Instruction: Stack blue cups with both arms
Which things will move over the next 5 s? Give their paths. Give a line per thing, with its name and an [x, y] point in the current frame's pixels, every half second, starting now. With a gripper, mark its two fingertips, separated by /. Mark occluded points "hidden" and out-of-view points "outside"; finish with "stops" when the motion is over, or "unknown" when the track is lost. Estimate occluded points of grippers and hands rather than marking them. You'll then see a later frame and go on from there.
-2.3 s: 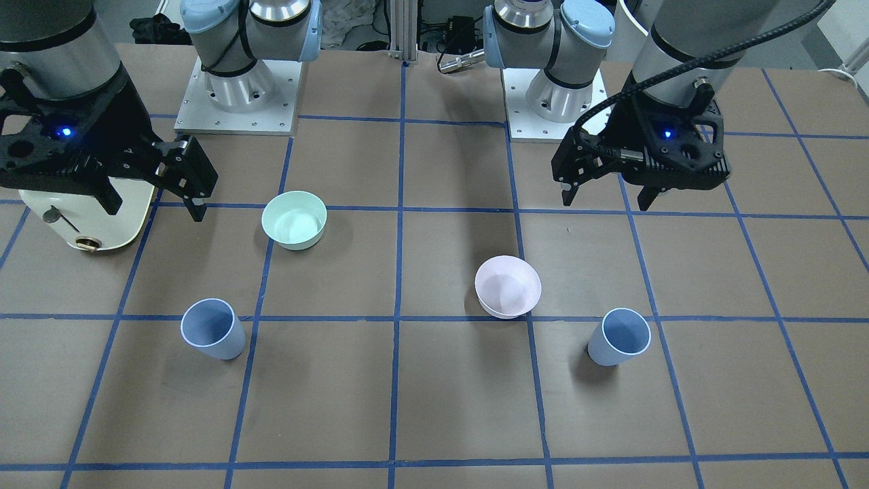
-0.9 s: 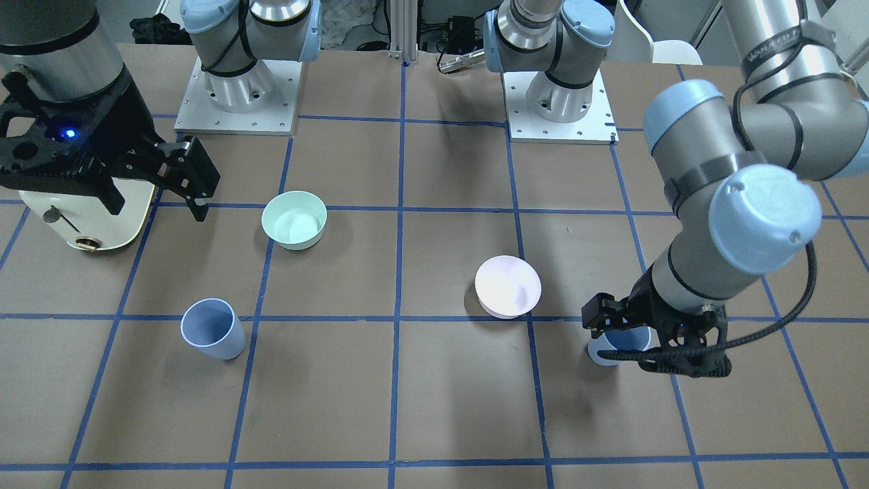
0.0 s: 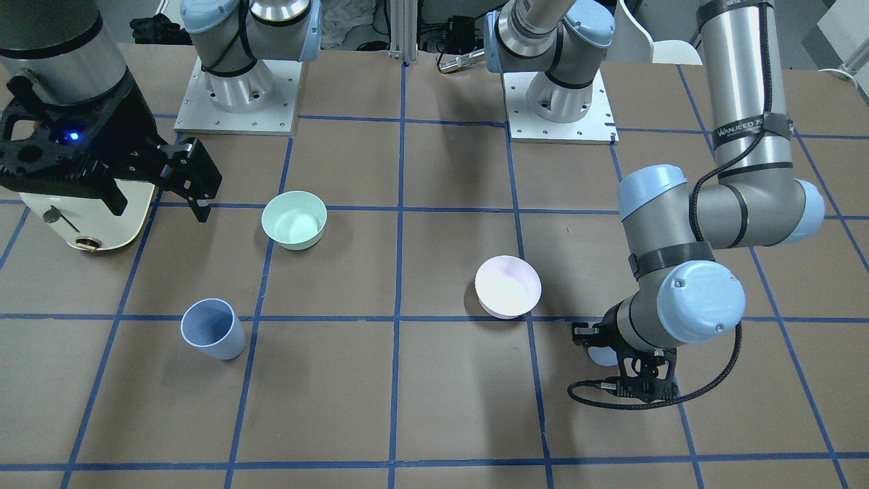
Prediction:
blue cup: [619, 337] [554, 349] [490, 362] [439, 368] [419, 366] [407, 364] [396, 363] stops
robot's left gripper: [613, 343]/[584, 342] [605, 346]/[602, 345] [517, 357]/[514, 357] [406, 365]/[403, 365] [386, 361]/[381, 361] [425, 322]/[384, 321] [493, 237]/[431, 232] [577, 187]/[514, 188] [593, 185]/[530, 188] [597, 178]/[534, 181] [598, 169]/[534, 172]
robot's right gripper: [204, 218]/[128, 212] [204, 218]/[128, 211] [205, 217]/[129, 211] [205, 218]/[129, 211] [206, 218]/[129, 212] [205, 218]/[129, 212] [197, 222]/[119, 216] [163, 279]/[89, 269] [150, 339]/[85, 329] [187, 333]/[129, 331] [205, 324]/[153, 324]

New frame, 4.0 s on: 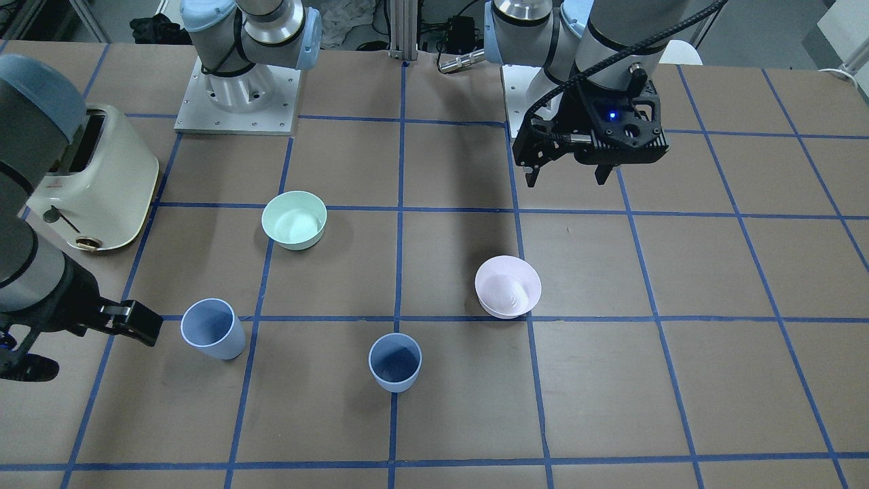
blue cup: [213, 329] [213, 329] [213, 329] [211, 331] [207, 338] [276, 333] [344, 336] [376, 343] [391, 350] stops
robot's left gripper: [594, 185]/[530, 188] [598, 177]/[534, 180] [598, 169]/[534, 171] stops
robot's right gripper: [154, 339]/[89, 330] [189, 332]/[131, 331] [206, 324]/[153, 323] [200, 333]/[174, 333] [181, 339]/[179, 339] [245, 330]/[242, 330] [320, 323]/[317, 323] [362, 338]/[359, 337] [367, 344]/[364, 343] stops

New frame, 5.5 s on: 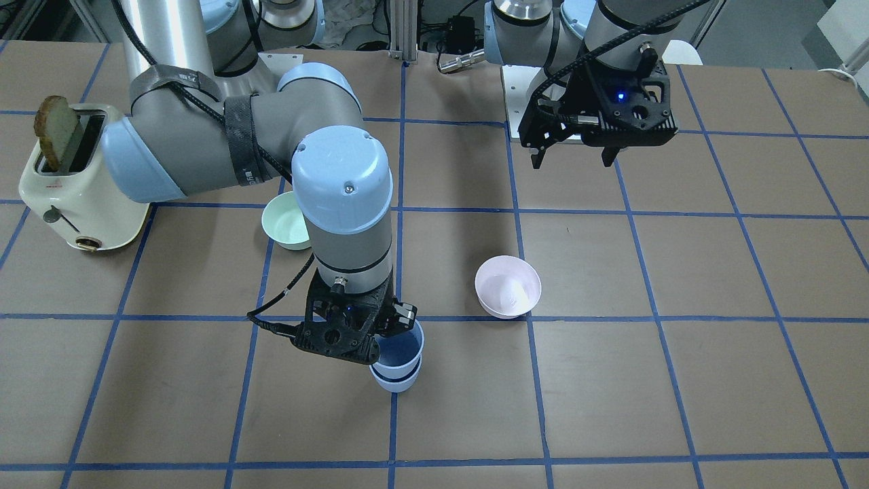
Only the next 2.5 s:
robot's right gripper: [369, 337]/[367, 337] [377, 337]/[359, 333] [352, 339]/[288, 329] [224, 279]/[148, 277] [207, 227]/[130, 227] [204, 223]/[126, 222]

